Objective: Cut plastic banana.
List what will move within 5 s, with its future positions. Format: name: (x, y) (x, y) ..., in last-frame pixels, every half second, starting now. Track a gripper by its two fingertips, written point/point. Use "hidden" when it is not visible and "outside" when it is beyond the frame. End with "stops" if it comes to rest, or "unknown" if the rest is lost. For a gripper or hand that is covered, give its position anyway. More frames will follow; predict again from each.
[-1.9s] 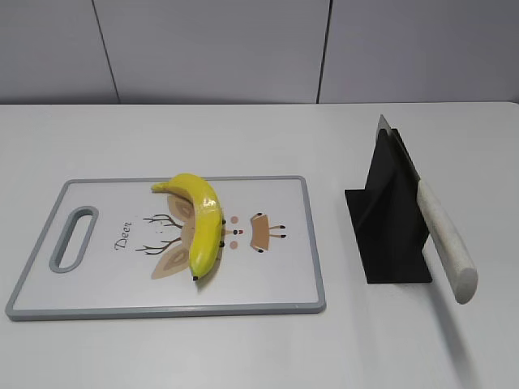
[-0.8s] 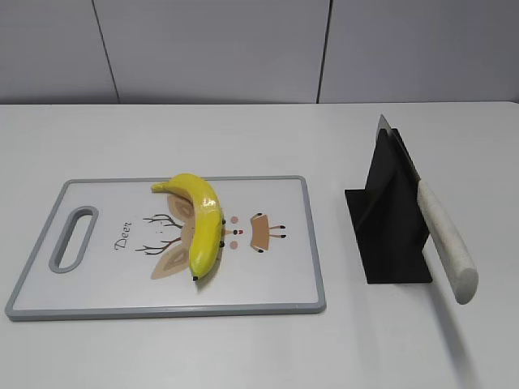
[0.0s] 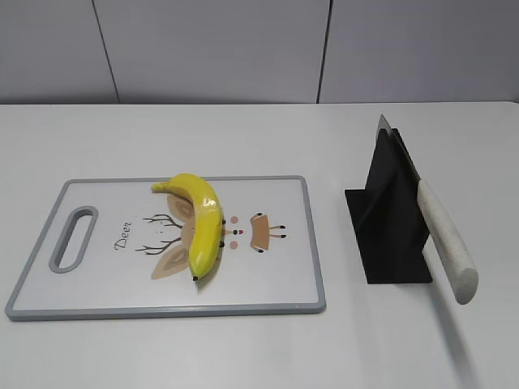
white-handled knife: (423, 199) (423, 199) (423, 199) (423, 199) (425, 198) (431, 190) (437, 161) (428, 101) (385, 70) (326, 87) (245, 124)
robot's left gripper: outside outside outside outside outside outside outside outside outside outside (79, 38)/(85, 84)
robot's right gripper: outside outside (443, 214)/(497, 212) (413, 248)/(462, 247) (430, 257)/(446, 258) (438, 239)/(454, 239) (462, 209)/(478, 209) (472, 150)/(487, 146) (439, 106)/(449, 96) (381, 111)/(386, 102) (311, 140)/(312, 130)

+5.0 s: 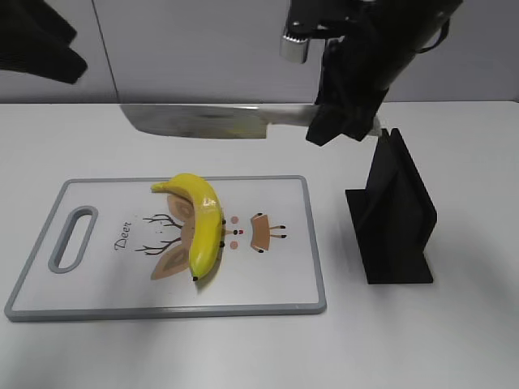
white-handled knife: (247, 120) (223, 168) (221, 162) (221, 159) (221, 158) (228, 180) (229, 173) (228, 156) (227, 140) (225, 120) (223, 116)
robot's left gripper: (68, 31)/(76, 78) (126, 109)/(117, 153) (135, 133)/(127, 171) (141, 151)/(136, 176) (135, 164)/(135, 164) (149, 190)/(149, 190) (165, 202)/(165, 203) (163, 204)/(163, 205) (147, 150)/(147, 150) (139, 118)/(139, 122) (142, 87)/(145, 139)
robot's right gripper: (316, 137)/(317, 127) (299, 171)/(297, 161) (294, 162)/(292, 152) (294, 163)/(293, 153) (293, 162)/(291, 152) (295, 176)/(294, 167) (301, 218)/(299, 209) (299, 208)/(298, 199) (299, 155)/(297, 145) (296, 138)/(295, 128) (295, 136)/(295, 126)

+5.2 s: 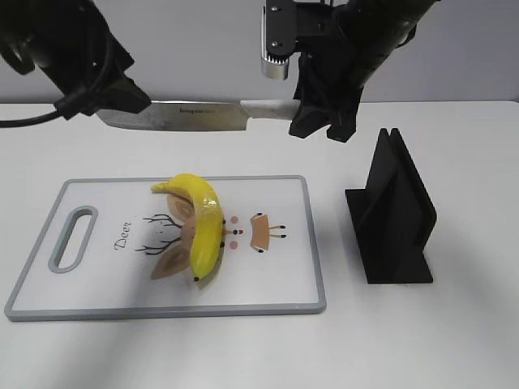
white-handled knife: (222, 114) (263, 94) (314, 105) (355, 108) (396, 111) (438, 125) (465, 144) (455, 145) (447, 160) (436, 186) (427, 190)
robot's left gripper: (128, 57)/(142, 109) (1, 73)/(48, 103) outside/(26, 165) outside outside stops
robot's right gripper: (297, 131)/(297, 120) (316, 124)/(321, 115) (337, 136)/(349, 132) (353, 108)/(367, 107) (393, 127)/(408, 125) (460, 164)/(478, 164) (485, 199)/(503, 200) (467, 182)/(486, 183) (456, 200)/(473, 200) (445, 229)/(462, 229) (435, 230)/(451, 229)

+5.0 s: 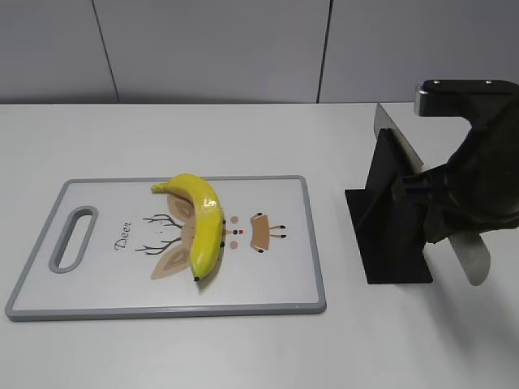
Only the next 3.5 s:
robot's right gripper: (436, 231)/(452, 230) (408, 218)/(460, 217) (439, 173)/(494, 164) (507, 285)/outside outside outside stops

